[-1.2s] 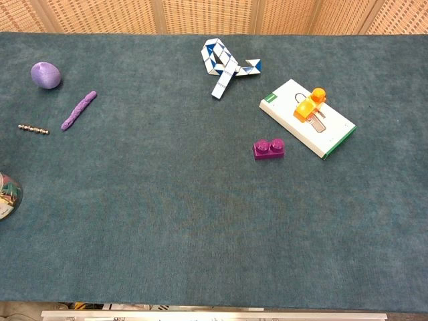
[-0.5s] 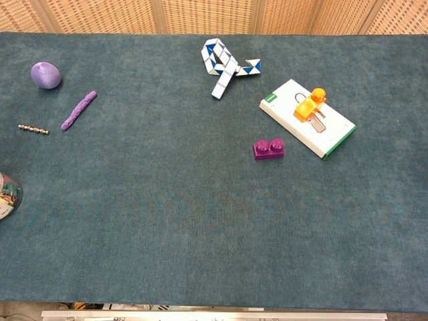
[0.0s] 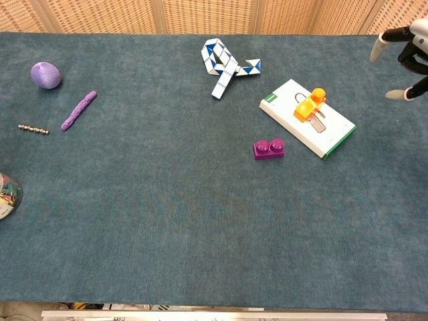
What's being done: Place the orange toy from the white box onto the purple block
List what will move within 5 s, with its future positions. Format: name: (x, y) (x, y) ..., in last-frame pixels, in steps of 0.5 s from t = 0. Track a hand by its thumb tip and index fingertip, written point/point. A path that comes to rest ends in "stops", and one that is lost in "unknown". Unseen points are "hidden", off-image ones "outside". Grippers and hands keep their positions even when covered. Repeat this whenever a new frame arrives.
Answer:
orange toy block: (310, 106) (310, 106) (310, 106) (310, 107) (309, 108) (304, 111) (300, 123) (294, 136) (284, 139) (276, 138) (274, 140)
robot hand: (387, 95)/(373, 60) (343, 100)/(328, 72) (327, 105)/(312, 82) (324, 110)/(311, 92) (322, 112)/(312, 95) (317, 117)/(308, 98) (312, 129)/(305, 109) (306, 142)/(299, 124) (295, 146)/(290, 127) (286, 145)/(283, 126) (284, 148)/(281, 128)

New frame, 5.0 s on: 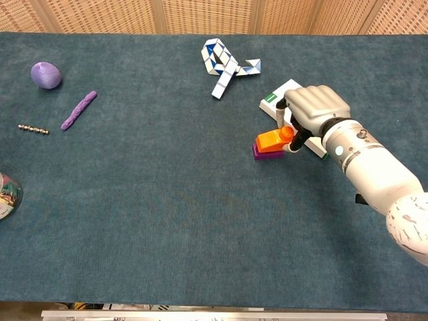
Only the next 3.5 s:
orange toy block: (274, 140) (271, 138) (268, 137) (267, 139) (266, 139) (266, 140) stops
robot hand: (284, 148)/(281, 128) (281, 145)/(278, 126) (278, 144)/(275, 125) (277, 146)/(274, 127) (276, 145)/(272, 126) (276, 146)/(272, 128) (274, 147)/(269, 129) (275, 142)/(267, 119)

